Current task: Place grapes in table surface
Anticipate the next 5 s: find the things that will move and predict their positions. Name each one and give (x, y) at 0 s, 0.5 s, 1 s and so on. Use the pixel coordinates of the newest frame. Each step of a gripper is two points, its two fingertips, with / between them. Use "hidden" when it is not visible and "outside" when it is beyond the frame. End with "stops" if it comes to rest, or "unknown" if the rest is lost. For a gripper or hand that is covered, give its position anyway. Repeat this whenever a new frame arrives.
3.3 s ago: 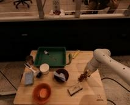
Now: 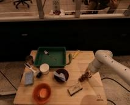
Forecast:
robot gripper: (86, 74)/(89, 77) (85, 73)/(90, 79) (85, 71)/(92, 81) (84, 69)/(93, 82) stops

